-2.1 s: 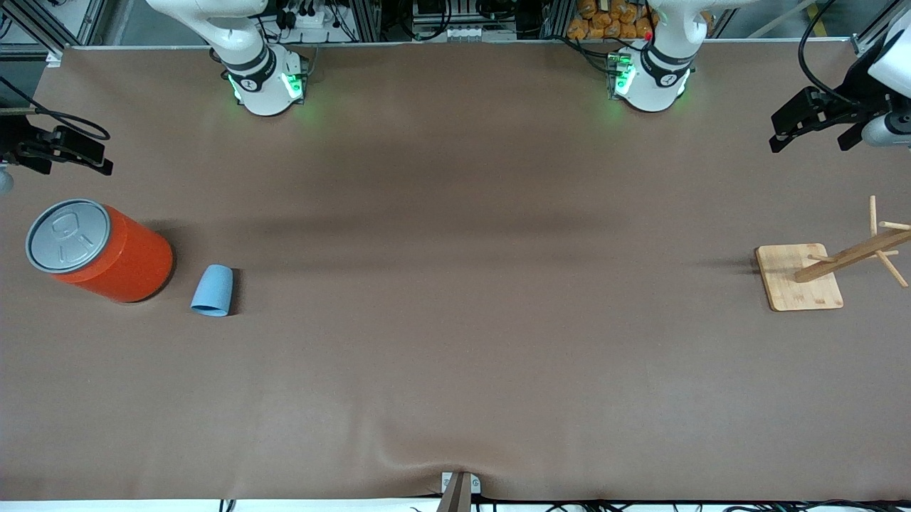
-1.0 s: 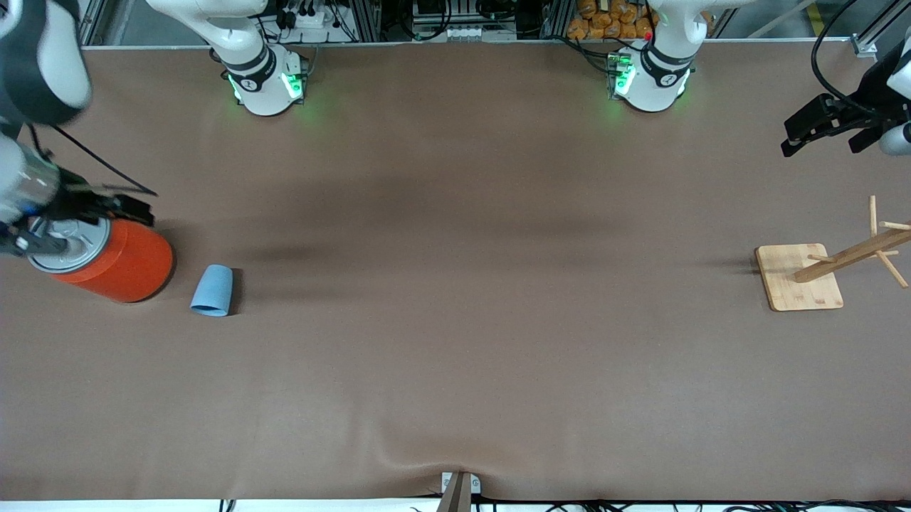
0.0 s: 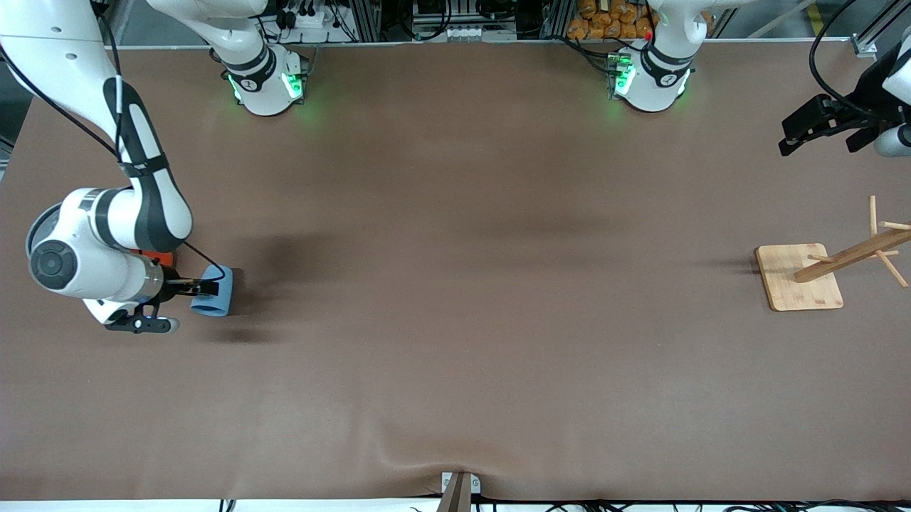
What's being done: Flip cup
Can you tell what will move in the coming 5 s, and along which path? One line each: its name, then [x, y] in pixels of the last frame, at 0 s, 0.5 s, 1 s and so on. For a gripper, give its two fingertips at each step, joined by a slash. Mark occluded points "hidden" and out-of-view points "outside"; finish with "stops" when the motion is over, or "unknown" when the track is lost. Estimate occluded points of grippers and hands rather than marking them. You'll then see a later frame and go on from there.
light blue cup: [214, 290] [214, 290] [223, 286] [263, 277] [333, 271] [404, 265] [459, 261] [472, 269] [473, 286] [467, 298] [467, 299]
robot's left gripper: [783, 152]/[845, 148] [777, 152]/[838, 149] [774, 153]/[835, 150] [774, 152]/[835, 150] [756, 162]/[813, 160] [690, 198]/[734, 199] [627, 224]/[660, 225] [597, 246]/[625, 241] [583, 258]/[607, 250] [558, 284]/[576, 275] [518, 319]/[535, 312]
robot's right gripper: [174, 289]/[213, 291] [190, 285]/[227, 286] [203, 289]/[232, 290] [251, 271]/[284, 262] [336, 259]/[366, 236] [408, 280]/[424, 251] [459, 277]/[464, 252] [469, 281]/[476, 251] [458, 287]/[476, 255] [373, 276]/[410, 245] [252, 272]/[298, 250]

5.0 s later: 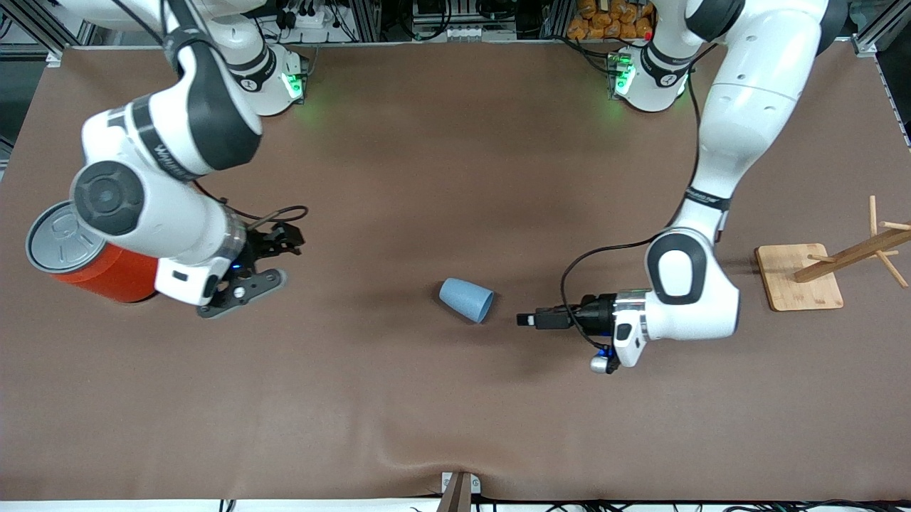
light blue cup: [467, 299] [469, 294] [471, 287] [474, 279] [474, 277] [487, 282] [564, 292] [659, 309] [683, 301] [687, 299] [690, 296]
robot's left gripper: [515, 320]/[532, 314] [498, 315]/[514, 316] [491, 297]/[506, 301] [480, 270]/[493, 275] [477, 270]/[480, 271] [486, 278]/[487, 278] [559, 287]/[561, 288] [649, 302]/[651, 302] [672, 295]/[674, 295] [674, 296]/[682, 297] [680, 302]/[718, 306]
robot's right gripper: [248, 271]/[294, 250] [219, 268]/[263, 252] [214, 277]/[257, 265] [166, 291]/[210, 278] [162, 279]/[208, 271] [100, 262]/[152, 258] [97, 263]/[151, 258] [48, 209]/[108, 206] [17, 179]/[79, 179] [32, 176]/[93, 176] [41, 165]/[99, 171]

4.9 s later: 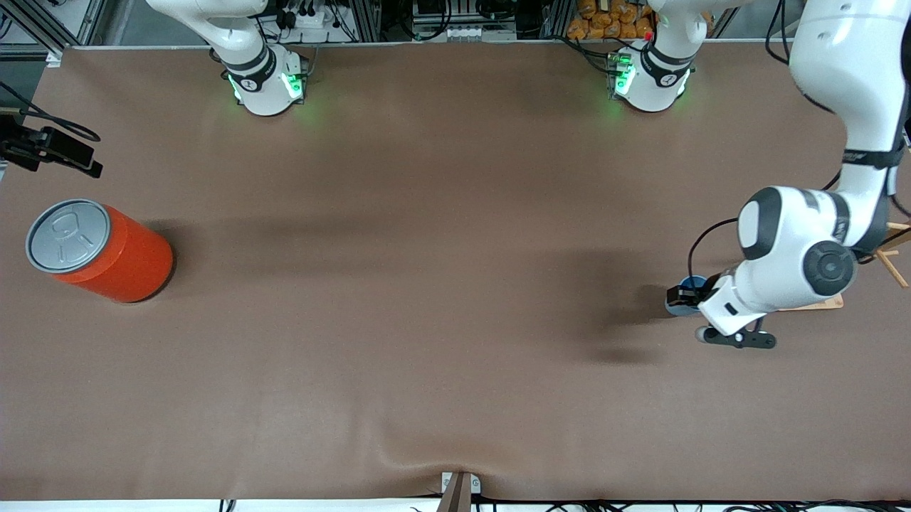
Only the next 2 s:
robot's left gripper: [671, 303]/[702, 306] [733, 274]/[787, 278] [784, 210]/[849, 212] [805, 184]/[873, 183] [808, 184]/[875, 182]
robot's right gripper: [41, 166]/[99, 172] [37, 166]/[95, 172] [37, 168]/[95, 174] [34, 178]/[92, 184] [28, 185]/[87, 191]

